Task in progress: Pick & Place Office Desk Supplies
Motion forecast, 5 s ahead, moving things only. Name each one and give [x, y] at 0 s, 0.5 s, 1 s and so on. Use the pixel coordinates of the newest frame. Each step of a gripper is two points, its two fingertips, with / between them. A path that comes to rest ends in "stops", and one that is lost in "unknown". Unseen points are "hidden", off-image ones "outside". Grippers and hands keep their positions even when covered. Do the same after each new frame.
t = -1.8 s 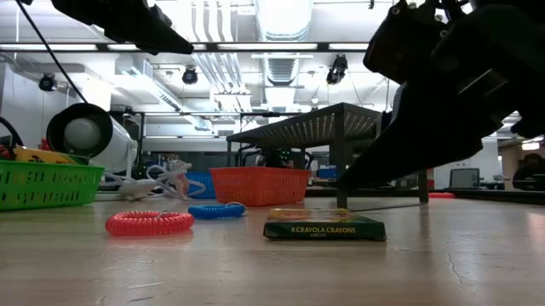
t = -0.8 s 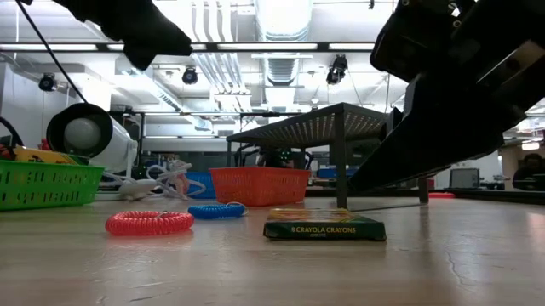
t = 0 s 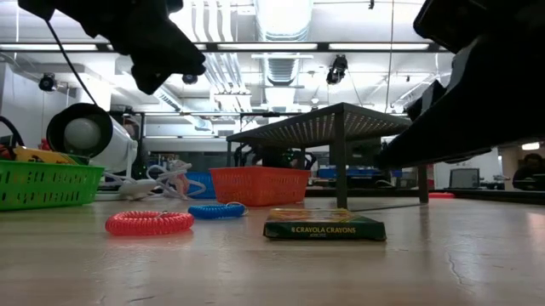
robot's left gripper: [204, 70]/[202, 61] [218, 73]/[219, 67] [242, 31]/[244, 23] [235, 53]/[237, 46] [234, 63]/[235, 55] [240, 118]/[242, 112] [241, 132]/[242, 126] [241, 131]/[242, 125] [236, 131]/[235, 122] [251, 162]/[252, 154] [257, 146]/[256, 136]
robot's right gripper: [383, 162]/[379, 165] [375, 91]/[375, 93] outside outside [383, 115]/[386, 115] [381, 179]/[386, 177] [349, 195]/[354, 194] [365, 218]/[371, 216] [377, 230]/[383, 229] [391, 239]/[396, 238] [390, 242]/[394, 241]

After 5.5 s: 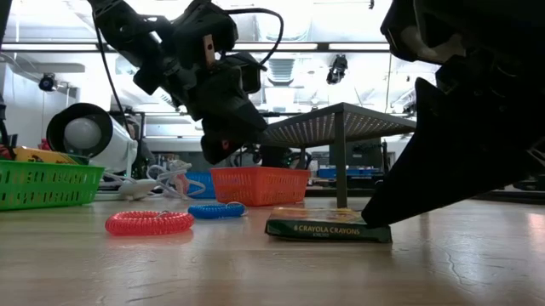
Crayola crayon box: [326, 224] [318, 226] [313, 228] [312, 226] [310, 224] [309, 223] [309, 223] [307, 223] [303, 223] stops
robot's left gripper: [262, 139]/[261, 127] [262, 139]/[261, 128] [257, 142]/[255, 131] [253, 146]/[252, 135] [252, 146]/[250, 135] [252, 147]/[250, 135] [252, 147]/[250, 136] [265, 179]/[264, 168] [269, 185]/[269, 175] [269, 221]/[270, 213] [265, 220]/[265, 212]
robot's right gripper: [390, 243]/[394, 241] [375, 232]/[381, 233] [362, 235]/[370, 237] [361, 254]/[368, 253] [362, 249]/[364, 249] [359, 230]/[362, 230] [358, 230]/[361, 229] [359, 232]/[361, 231] [353, 232]/[355, 232] stops

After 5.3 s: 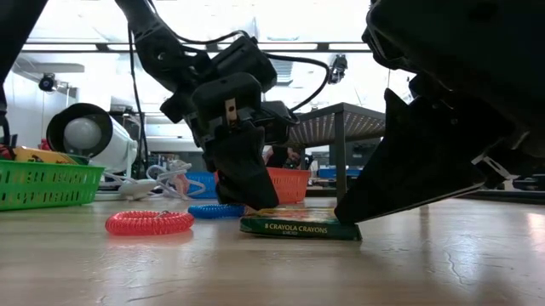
Crayola crayon box: [300, 224] [300, 222] [302, 220] [307, 219] [321, 202] [318, 177] [265, 118] [210, 90] [171, 104] [120, 103] [83, 103]
robot's left gripper: [269, 219]/[268, 210] [269, 219]/[269, 215] [269, 217]/[269, 217] [273, 214]/[273, 214] [282, 181]/[282, 181] [281, 148]/[281, 148] [245, 76]/[245, 76] [186, 66]/[186, 66] [151, 77]/[151, 77] [107, 75]/[107, 75] [76, 71]/[76, 71]
robot's right gripper: [353, 233]/[355, 232] [353, 233]/[355, 232] [350, 228]/[353, 228] [343, 161]/[346, 161] [325, 79]/[328, 80] outside/[328, 2] outside/[331, 0] [339, 9]/[341, 9] outside [349, 13]/[351, 12] [352, 22]/[354, 21]

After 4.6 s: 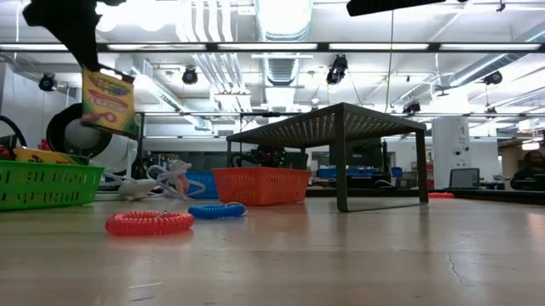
Crayola crayon box: [109, 102] [77, 104] [61, 106] [80, 102] [60, 90] [68, 56] [54, 75] [44, 103] [45, 112] [40, 109] [26, 97]
robot's left gripper: [97, 71]/[97, 71] [74, 73]/[74, 73] [72, 73]/[72, 73] [89, 70]/[89, 70] [65, 64]/[65, 64] [83, 27]/[83, 27] [64, 45]/[64, 45] [38, 79]/[38, 79] [52, 83]/[52, 83] [44, 81]/[44, 81] [13, 74]/[13, 74]
robot's right gripper: [350, 13]/[351, 13] [353, 23]/[355, 23] [353, 36]/[355, 35] [352, 38]/[354, 37] [353, 43]/[355, 42] [352, 46]/[354, 45] stops

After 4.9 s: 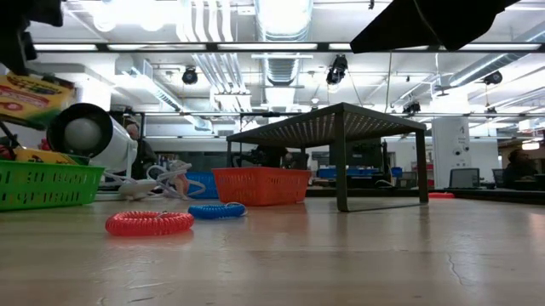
Crayola crayon box: [28, 99] [19, 91] [25, 100] [23, 116] [22, 122] [22, 122] [22, 119] [23, 120] [34, 84] [40, 59] [40, 59]
robot's left gripper: [24, 76]/[24, 76] [13, 70]/[13, 70] [28, 69]/[28, 69] [16, 100]/[16, 100] [17, 102]/[17, 102] [21, 102]/[20, 102] [20, 101]/[19, 101] [20, 107]/[20, 107] [32, 60]/[32, 60] [38, 40]/[38, 40] [35, 41]/[35, 41]
robot's right gripper: [352, 50]/[354, 49] [352, 50]/[354, 49] [353, 50]/[354, 49] [353, 50]/[354, 49] [353, 50]/[354, 49] [353, 49]/[354, 49] [352, 48]/[354, 47] [349, 49]/[350, 48] [231, 50]/[231, 50] [175, 70]/[176, 69] [177, 71]/[178, 70]

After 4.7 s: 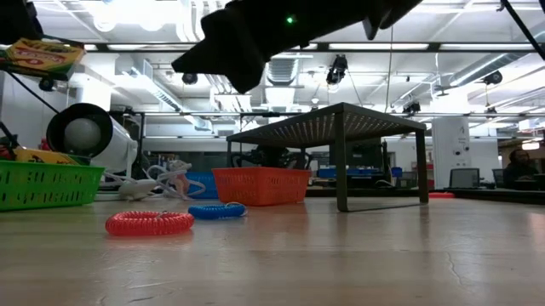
Crayola crayon box: [40, 59] [39, 59] [39, 59] [39, 58] [37, 58] [37, 56] [38, 54] [33, 54] [28, 54] [27, 62] [23, 104]
robot's left gripper: [37, 41]/[37, 41] [35, 41]/[35, 41] [35, 41]/[34, 41] [33, 41]/[33, 41] [32, 40]/[31, 40] [31, 40]/[31, 40] [35, 37]/[35, 37] [36, 37]/[36, 37] [36, 37]/[36, 37] [34, 39]/[34, 39] [21, 78]/[21, 78]
robot's right gripper: [175, 64]/[176, 64] [175, 71]/[179, 69] [177, 78]/[181, 73] [122, 128]/[125, 117] [82, 145]/[85, 137] [58, 161]/[60, 152] [49, 162]/[51, 154] [40, 167]/[46, 161] outside/[9, 130] [5, 142]/[14, 139] [15, 142]/[23, 139]

